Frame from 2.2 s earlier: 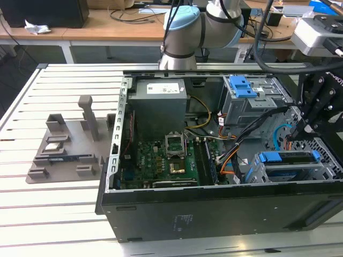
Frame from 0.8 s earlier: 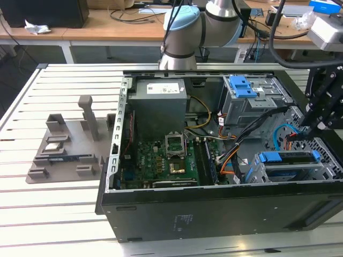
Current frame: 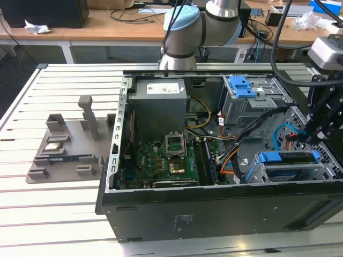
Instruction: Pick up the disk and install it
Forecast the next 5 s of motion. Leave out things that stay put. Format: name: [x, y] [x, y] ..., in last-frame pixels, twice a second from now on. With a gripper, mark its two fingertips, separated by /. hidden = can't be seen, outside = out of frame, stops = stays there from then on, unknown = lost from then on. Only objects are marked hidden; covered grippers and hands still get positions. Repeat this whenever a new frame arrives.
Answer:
black power connector with coloured wires: [294, 139] [294, 139] [294, 139] [293, 140] [293, 141] [293, 142] [293, 144] stops
black robot gripper: [302, 133]/[308, 143] [302, 135]/[306, 142] [301, 137]/[303, 141] [300, 140]/[302, 144] [299, 143]/[301, 147] [298, 145]/[300, 149] [297, 146]/[299, 151] [296, 148]/[298, 152] stops

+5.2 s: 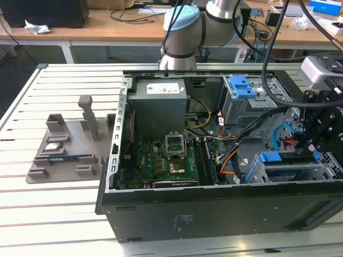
black robot gripper: [295, 150]/[298, 154] [298, 145]/[301, 149] [303, 138]/[306, 142] [310, 130]/[313, 134] [311, 128]/[314, 133] [310, 127]/[314, 133] [305, 124]/[314, 136] [300, 125]/[310, 140] [297, 130]/[307, 143] [297, 134]/[303, 144] [298, 138]/[301, 142]

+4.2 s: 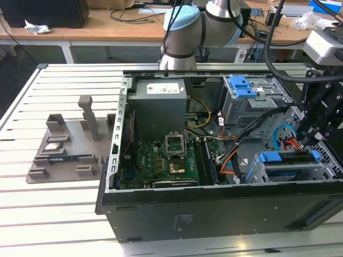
blue SATA cable: [285, 133] [285, 134] [285, 135] [284, 136] [284, 137] [283, 137] stops
black robot gripper: [296, 132]/[305, 145] [297, 135]/[302, 143] [297, 138]/[300, 143] [296, 140]/[298, 145] [294, 142]/[297, 146] [293, 145]/[296, 149] [292, 148]/[295, 152] [292, 151]/[294, 155] [291, 152]/[293, 156] stops

